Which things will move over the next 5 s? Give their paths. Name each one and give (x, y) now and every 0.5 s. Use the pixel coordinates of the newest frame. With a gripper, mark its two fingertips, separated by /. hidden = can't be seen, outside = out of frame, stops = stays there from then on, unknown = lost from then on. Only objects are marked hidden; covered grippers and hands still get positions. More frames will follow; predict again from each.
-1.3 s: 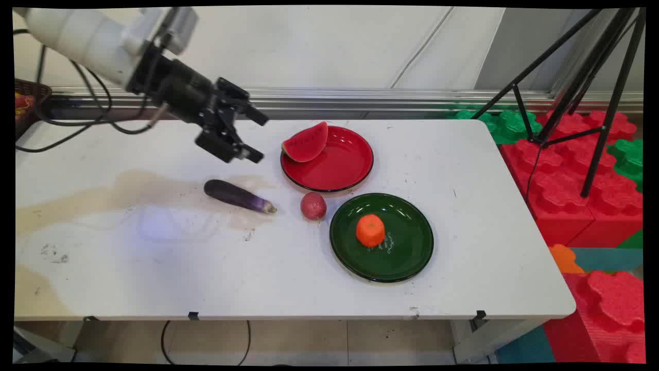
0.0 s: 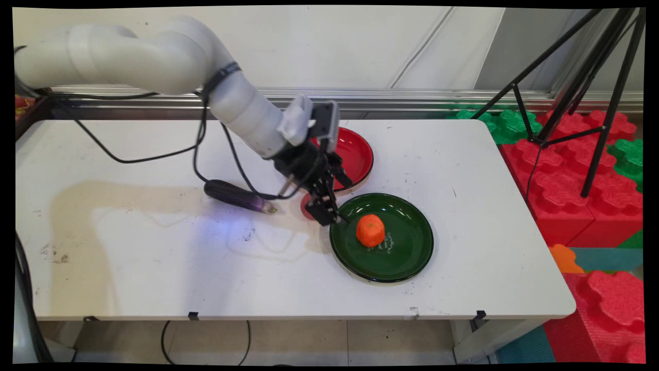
orange tangerine: (371, 230) (371, 230) (371, 230) (371, 230) (372, 229) (373, 228) (372, 224) (369, 211) (358, 200) (327, 193) (286, 194)
black robot gripper: (350, 184)/(341, 221) (358, 197)/(352, 232) (365, 206)/(360, 241) (368, 210)/(363, 244) (372, 214)/(369, 242) (373, 214)/(371, 241) (372, 210)/(370, 237) (367, 198)/(367, 225) (356, 187)/(357, 214) (325, 179)/(326, 208) (284, 179)/(284, 210)

